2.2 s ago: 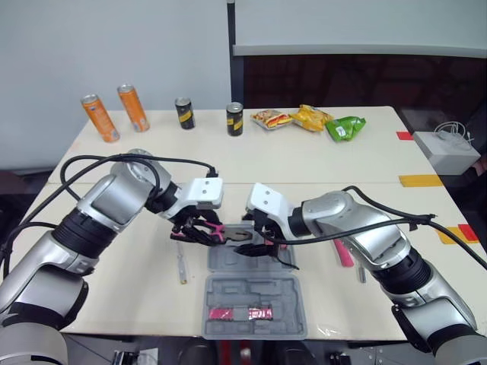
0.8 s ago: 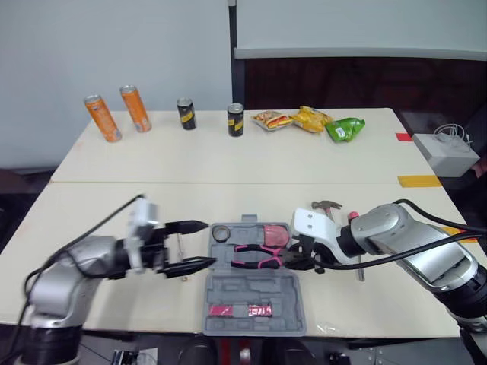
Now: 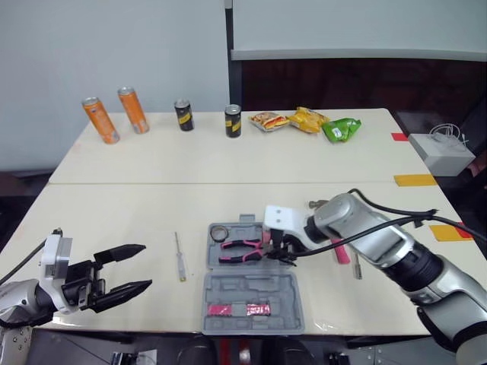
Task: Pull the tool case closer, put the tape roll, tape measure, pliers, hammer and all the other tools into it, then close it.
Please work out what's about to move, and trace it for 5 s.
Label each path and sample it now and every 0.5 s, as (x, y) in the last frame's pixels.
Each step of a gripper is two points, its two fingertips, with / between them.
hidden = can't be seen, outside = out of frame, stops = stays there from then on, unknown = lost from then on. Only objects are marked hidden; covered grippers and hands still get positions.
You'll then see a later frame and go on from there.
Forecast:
pink and black pliers: (250, 252) (234, 253) (233, 253) (233, 254) (233, 255) (233, 259) stops
left gripper: (146, 246)/(152, 281) (147, 249)/(154, 284) (151, 246)/(159, 280) (155, 244)/(165, 277) (158, 241)/(170, 273) (159, 241)/(173, 269) (147, 249)/(163, 274) (127, 264)/(144, 284) (132, 259)/(148, 280) (165, 259)/(170, 269) (188, 265)/(188, 267)
right gripper: (268, 251)/(267, 256) (250, 250)/(250, 256) (244, 247)/(243, 252) (237, 244)/(236, 249) (233, 244)/(232, 248) (233, 247)/(232, 251) (272, 252)/(267, 262) (336, 258)/(324, 280) (359, 256)/(343, 283) (327, 257)/(320, 269) (300, 261)/(300, 263)

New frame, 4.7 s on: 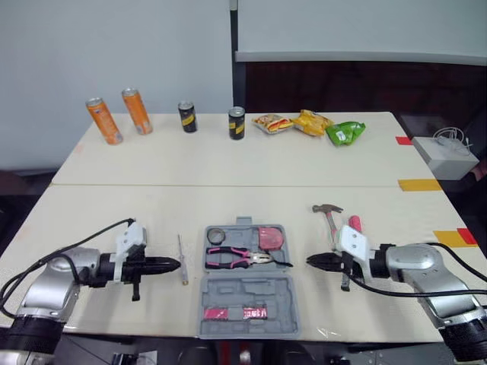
pink and black pliers: (237, 259) (236, 257) (235, 256) (236, 240) (237, 234) (239, 236) (241, 240) (242, 242) (243, 244) stops
grey tool case: (249, 279) (248, 278) (247, 276) (247, 258) (248, 251) (250, 254) (253, 258) (254, 261) (254, 263) stops
left gripper: (180, 263)/(180, 265) (193, 266)/(193, 268) (205, 269)/(205, 271) (210, 252)/(210, 254) (211, 247)/(211, 249) (213, 249)/(213, 251) (215, 252)/(215, 255) (216, 254)/(216, 256) (207, 242)/(208, 244) (182, 246)/(189, 253) (155, 256)/(169, 268)
right gripper: (307, 259)/(306, 262) (296, 262)/(296, 265) (285, 266)/(285, 268) (280, 250)/(280, 252) (280, 244)/(280, 246) (282, 247)/(282, 249) (286, 251)/(286, 254) (287, 254)/(287, 257) (302, 257)/(301, 259) (331, 262)/(325, 272) (364, 268)/(350, 286)

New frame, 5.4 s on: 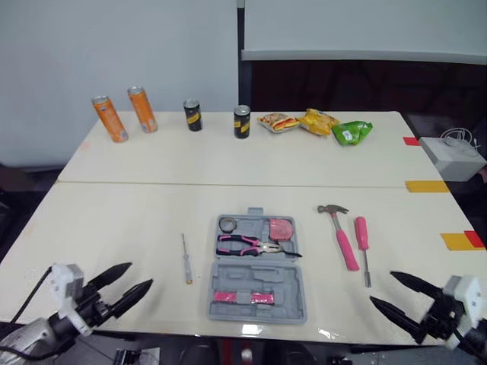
clear tester screwdriver: (186, 259) (188, 257) (189, 255) (190, 254) (190, 254) (204, 251) (218, 249) (232, 246) (244, 257) (253, 264) (254, 264)
left gripper: (132, 263)/(153, 280) (152, 257)/(171, 267) (172, 252)/(190, 253) (182, 252)/(196, 251) (185, 257)/(193, 257) (203, 253)/(208, 254) (221, 248)/(222, 252) (240, 244)/(237, 249) (249, 256)/(247, 261) (255, 263)/(254, 268) (257, 264)/(255, 268)
right gripper: (390, 272)/(370, 297) (363, 249)/(354, 282) (336, 227)/(339, 268) (324, 218)/(331, 262) (322, 220)/(329, 263) (329, 228)/(331, 270) (336, 236)/(333, 277) (342, 245)/(335, 284) (351, 249)/(343, 287) (356, 251)/(348, 289) (355, 251)/(348, 290)

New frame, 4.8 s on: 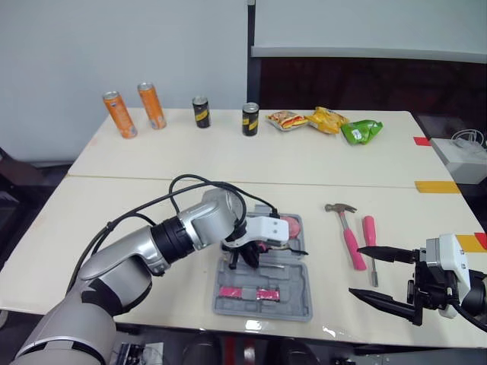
pink and black pliers: (253, 243) (253, 243) (256, 236) (257, 234) (257, 234) (256, 234) (254, 234) (254, 234) stops
grey tool case: (263, 264) (263, 264) (263, 258) (263, 255) (263, 255) (262, 255) (260, 254) (260, 255) (259, 254) stops
clear tester screwdriver: (254, 264) (254, 265) (254, 259) (254, 256) (254, 256) (253, 256) (251, 256) stops
left gripper: (257, 263)/(256, 268) (257, 264)/(255, 269) (254, 253)/(251, 267) (262, 244)/(258, 261) (259, 249)/(257, 256) (256, 256)/(255, 259) (241, 233)/(241, 236) (194, 234)/(204, 242) (151, 262)/(171, 276) (173, 234)/(191, 258) (191, 223)/(207, 253)
right gripper: (356, 250)/(348, 289) (354, 251)/(347, 291) (353, 252)/(346, 293) (350, 251)/(342, 292) (351, 253)/(343, 292) (352, 254)/(343, 293) (343, 234)/(325, 265) (351, 237)/(327, 260) (384, 274)/(360, 295) (366, 230)/(337, 246) (350, 216)/(327, 226)

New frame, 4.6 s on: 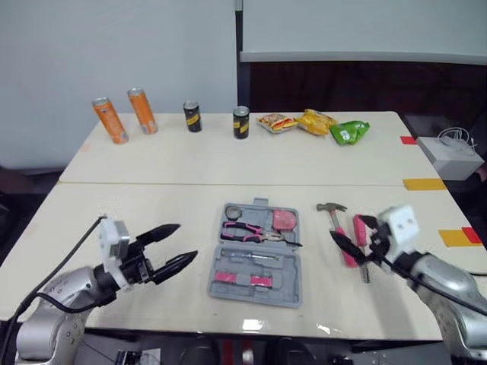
pink-handled hammer: (339, 233) (338, 233) (335, 235) (331, 243) (337, 263) (335, 279) (335, 285) (336, 286) (332, 281) (331, 280) (328, 275)
left gripper: (180, 225)/(198, 252) (194, 222)/(210, 253) (202, 222)/(217, 255) (201, 224)/(217, 258) (200, 229)/(215, 263) (202, 232)/(216, 266) (203, 236)/(216, 272) (204, 242)/(215, 281) (186, 263)/(190, 306) (178, 269)/(184, 311) (178, 267)/(185, 308)
right gripper: (359, 217)/(330, 231) (347, 215)/(327, 225) (336, 218)/(323, 223) (329, 229)/(322, 231) (335, 246)/(327, 248) (333, 260)/(326, 263) (334, 256)/(327, 271) (337, 240)/(330, 275) (345, 265)/(318, 240) (336, 262)/(309, 257) (334, 263)/(315, 258)

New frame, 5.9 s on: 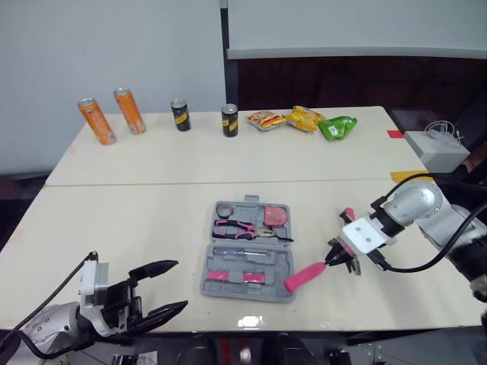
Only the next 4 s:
pink-handled hammer: (322, 267) (316, 255) (315, 250) (321, 256) (320, 259) (320, 259) (319, 259) (319, 258) (326, 258)
left gripper: (179, 262)/(188, 302) (182, 254)/(190, 294) (185, 250)/(192, 291) (189, 250)/(193, 293) (191, 248)/(194, 293) (193, 244)/(195, 290) (193, 244)/(193, 290) (191, 250)/(190, 296) (187, 252)/(184, 299)
right gripper: (330, 265)/(326, 260) (323, 261)/(318, 262) (322, 261)/(316, 265) (329, 263)/(320, 268) (333, 249)/(310, 261) (333, 257)/(310, 265) (332, 262)/(310, 268) (328, 263)/(318, 267) (334, 263)/(327, 266)

